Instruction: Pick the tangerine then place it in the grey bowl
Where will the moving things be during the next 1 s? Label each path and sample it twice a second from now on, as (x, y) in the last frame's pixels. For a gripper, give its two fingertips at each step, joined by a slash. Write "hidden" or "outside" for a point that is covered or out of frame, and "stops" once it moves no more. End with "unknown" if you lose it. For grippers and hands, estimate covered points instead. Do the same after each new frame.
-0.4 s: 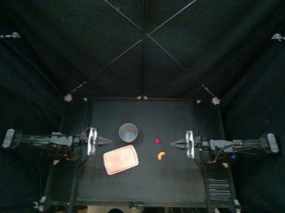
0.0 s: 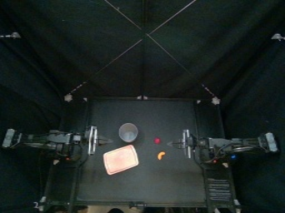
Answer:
right gripper: (167, 145)/(167, 143) (165, 150)/(163, 137) (163, 164)/(159, 152)

